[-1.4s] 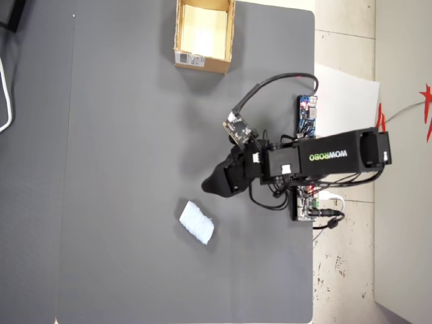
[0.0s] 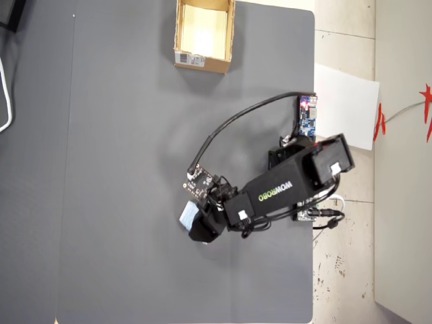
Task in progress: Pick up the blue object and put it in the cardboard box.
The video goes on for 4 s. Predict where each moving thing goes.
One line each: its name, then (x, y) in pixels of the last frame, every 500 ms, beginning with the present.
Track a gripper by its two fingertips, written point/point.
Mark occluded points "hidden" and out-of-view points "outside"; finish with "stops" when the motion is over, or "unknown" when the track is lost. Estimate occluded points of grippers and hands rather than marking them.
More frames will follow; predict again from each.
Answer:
light blue sponge: (196, 222) (193, 209) (191, 181) (199, 95) (202, 37) (200, 33) (200, 44) stops
black robot gripper: (190, 236)/(203, 217) (186, 217)/(197, 207) (185, 182)/(195, 182) (197, 86)/(203, 100) (206, 19)/(208, 47) (202, 20)/(205, 49) (196, 61)/(202, 80) (204, 117)/(209, 124) (209, 150)/(213, 151)

